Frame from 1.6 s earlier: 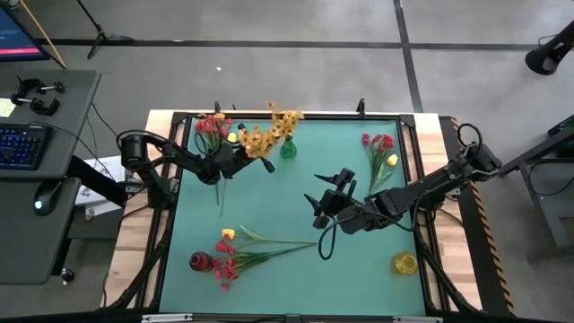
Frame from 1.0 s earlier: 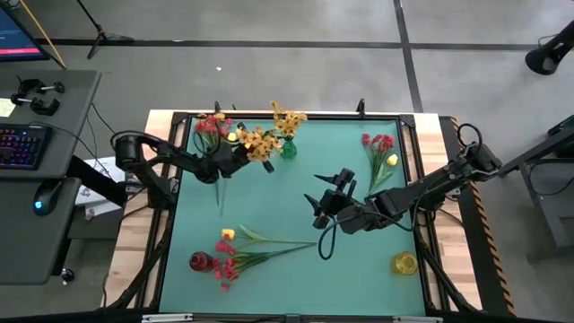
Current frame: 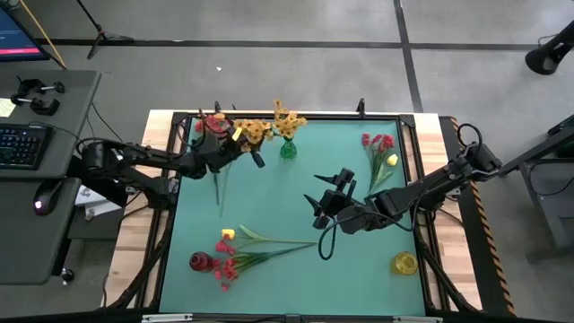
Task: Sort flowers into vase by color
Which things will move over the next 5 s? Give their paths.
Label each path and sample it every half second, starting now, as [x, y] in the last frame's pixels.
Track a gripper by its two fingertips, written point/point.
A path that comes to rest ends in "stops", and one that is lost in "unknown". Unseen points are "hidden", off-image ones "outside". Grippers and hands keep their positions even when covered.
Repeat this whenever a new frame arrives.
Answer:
yellow flower bunch: [257, 134] [263, 130] [269, 127] [266, 126] [264, 125] [265, 125] [266, 125] [267, 125] [271, 126] [278, 129] [279, 129]
robot's left gripper: [269, 124]/[271, 128] [277, 117]/[277, 117] [279, 121]/[279, 121] [274, 113]/[274, 113] [273, 120]/[273, 120] [274, 119]/[274, 119] [276, 117]/[276, 117] [279, 120]/[279, 120] [282, 121]/[282, 121] [288, 127]/[288, 127] [285, 125]/[287, 129]

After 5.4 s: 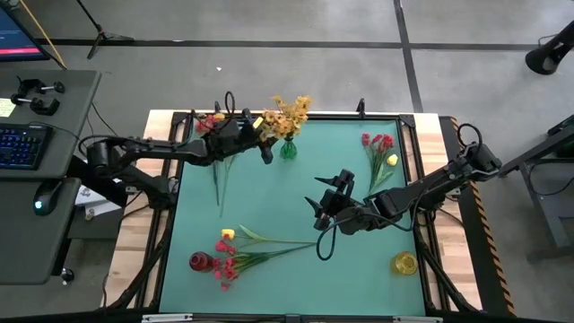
yellow flower bunch: [213, 139] [213, 139] [213, 139] [213, 139] [212, 139] [212, 139] [217, 140] [222, 141] stops
red flower bunch: [213, 145] [213, 145] [213, 145] [213, 145] [213, 145] [214, 145] [221, 146] [230, 147] stops
yellow tulip: [227, 164] [227, 164] [227, 164] [227, 164] [227, 164] [227, 164] [235, 164] [245, 163] stops
robot's left gripper: [278, 123]/[283, 134] [257, 122]/[264, 134] [235, 122]/[242, 133] [219, 148]/[228, 156] [204, 149]/[213, 152] [207, 151]/[207, 151] [221, 155]/[221, 155] [231, 153]/[231, 153] [227, 155]/[228, 156] [221, 159]/[227, 160] [220, 158]/[227, 159]

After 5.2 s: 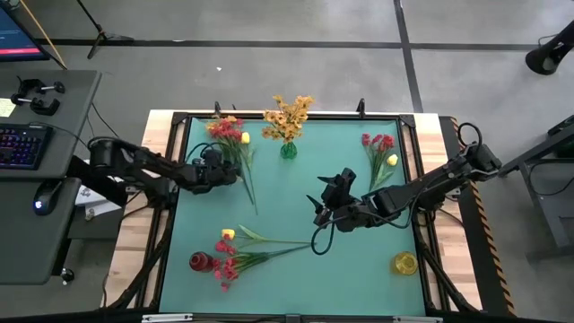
yellow flower bunch: [224, 141] [232, 141] [229, 142] [227, 142] [231, 139] [237, 142] [248, 154] [259, 165] [269, 193] [280, 223] [280, 225]
red flower bunch: [233, 147] [238, 147] [237, 152] [237, 155] [240, 154] [246, 160] [256, 176] [267, 192] stops
robot's left gripper: [220, 158]/[228, 159] [221, 159]/[227, 159] [219, 162]/[220, 162] [205, 159]/[205, 160] [209, 143]/[209, 143] [221, 168]/[221, 168] [236, 173]/[236, 173] [237, 173]/[237, 174] [231, 185]/[231, 185] [255, 219]/[255, 219] [257, 220]/[257, 221]
robot's right gripper: [307, 195]/[317, 178] [307, 195]/[317, 178] [308, 195]/[318, 178] [308, 195]/[318, 178] [308, 195]/[318, 178] [308, 195]/[318, 178] [300, 207]/[308, 189] [291, 223]/[295, 205] [286, 226]/[289, 207] [270, 236]/[271, 215] [269, 238]/[270, 215]

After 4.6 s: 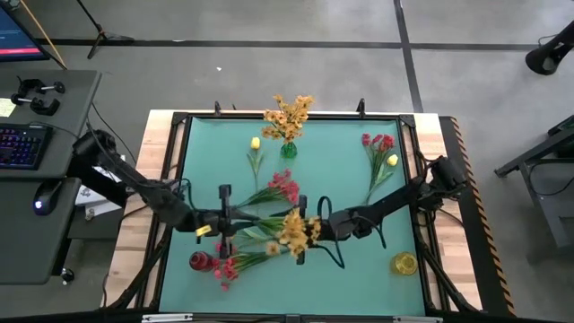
yellow flower bunch: [282, 230] [279, 223] [279, 217] [289, 214] [292, 217] [296, 220] [305, 199] [312, 172] [312, 150] [308, 140] [307, 135]
robot's left gripper: [260, 221]/[260, 221] [257, 222]/[257, 222] [265, 220]/[265, 220] [276, 220]/[276, 220] [277, 220]/[277, 220] [274, 205]/[275, 212] [245, 185]/[248, 195] [238, 185]/[241, 195] stops
robot's right gripper: [269, 238]/[270, 216] [268, 235]/[270, 212] [268, 235]/[267, 212] [267, 232]/[267, 209] [267, 218]/[267, 217] [273, 210]/[273, 210] [279, 196]/[279, 196] [302, 156]/[302, 156] [292, 137]/[292, 137] [291, 129]/[291, 129] [291, 130]/[291, 130]

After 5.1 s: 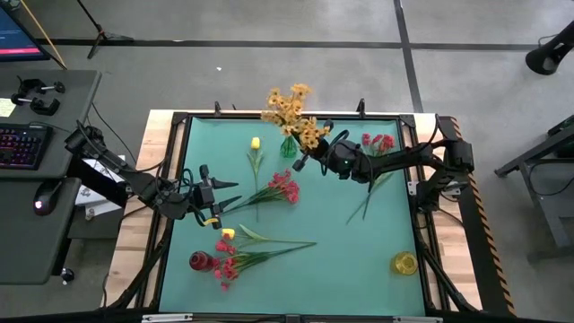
yellow flower bunch: [291, 109] [289, 115] [297, 119] [299, 121] [299, 122] [300, 123] [300, 123] [300, 123] [300, 121] [296, 120] [293, 121]
yellow flower bunch: [307, 135] [304, 140] [305, 145] [306, 145] [304, 149] [300, 155] [310, 148] [324, 139] [325, 135] [320, 136] [315, 136]
robot's right gripper: [290, 130]/[290, 130] [288, 137]/[288, 137] [288, 141]/[288, 141] [288, 139]/[288, 139] [289, 139]/[289, 139] [286, 149]/[286, 149] [298, 138]/[298, 138] [304, 134]/[304, 134] [305, 130]/[305, 130] [298, 132]/[298, 132] [295, 133]/[295, 133]

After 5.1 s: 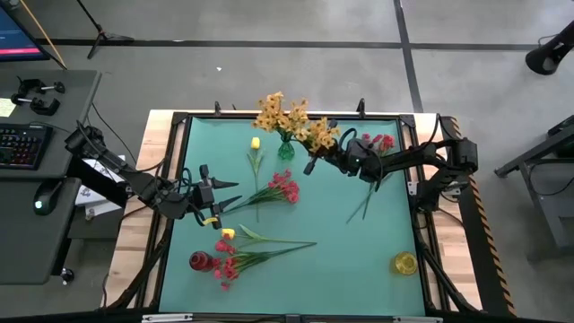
yellow flower bunch: [315, 136] [313, 139] [313, 140] [313, 140] [313, 140] [311, 138] [304, 134] [297, 132] [296, 130] stops
robot's left gripper: [238, 185]/[241, 195] [246, 180]/[249, 189] [266, 150]/[269, 155] [271, 135]/[271, 135] [284, 136]/[284, 136] [287, 141]/[287, 141] stops
robot's right gripper: [295, 134]/[295, 134] [294, 138]/[294, 138] [293, 139]/[293, 139] [293, 139]/[293, 139] [292, 141]/[292, 141] [295, 137]/[295, 137] [282, 135]/[282, 135] [283, 134]/[283, 134] [282, 137]/[282, 137] [280, 142]/[283, 137] [280, 144]/[289, 130]

